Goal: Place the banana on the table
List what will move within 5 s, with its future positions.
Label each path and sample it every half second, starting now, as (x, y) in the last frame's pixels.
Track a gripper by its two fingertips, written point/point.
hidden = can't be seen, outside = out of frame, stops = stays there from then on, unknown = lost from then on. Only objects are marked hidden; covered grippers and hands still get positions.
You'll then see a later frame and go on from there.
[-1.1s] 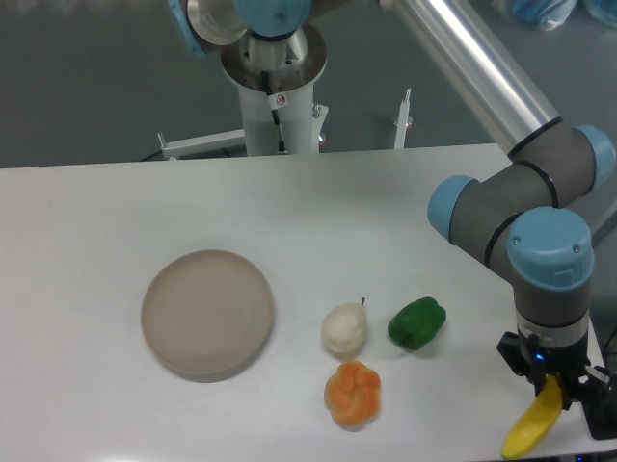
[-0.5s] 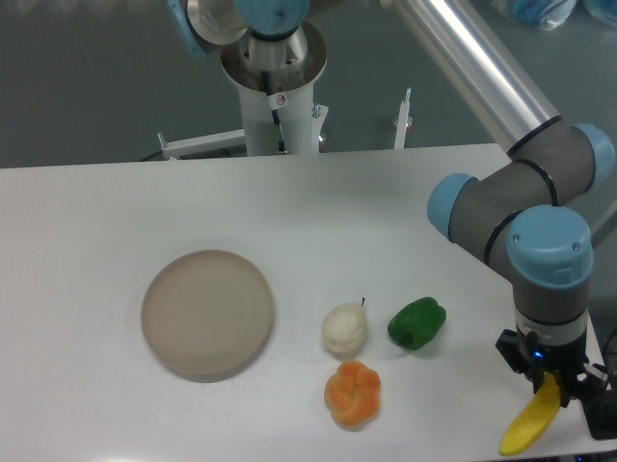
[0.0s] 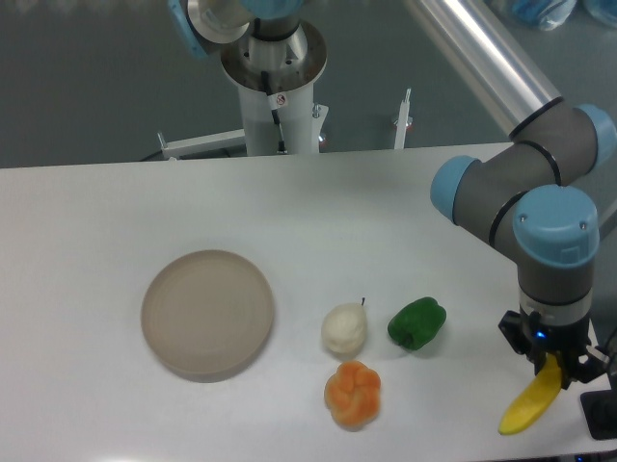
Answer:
yellow banana: (542, 384) (536, 323) (491, 284) (447, 261) (402, 239) (399, 243) (401, 244) stops
gripper: (566, 384)/(546, 375) (558, 322)/(540, 312) (502, 264)/(489, 254) (448, 236)/(439, 225) (408, 244)/(398, 235) (407, 249)/(397, 241) (409, 248)/(400, 239) (408, 251)/(398, 243) stops

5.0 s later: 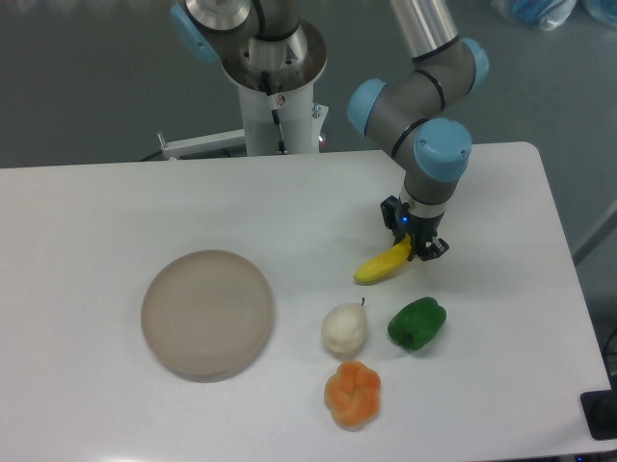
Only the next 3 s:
gripper: (410, 255)/(400, 245) (410, 256)/(399, 246) (414, 260)/(397, 243) (426, 265)/(397, 239) (474, 291)/(433, 259) (524, 320)/(474, 288) (550, 337)/(494, 306)

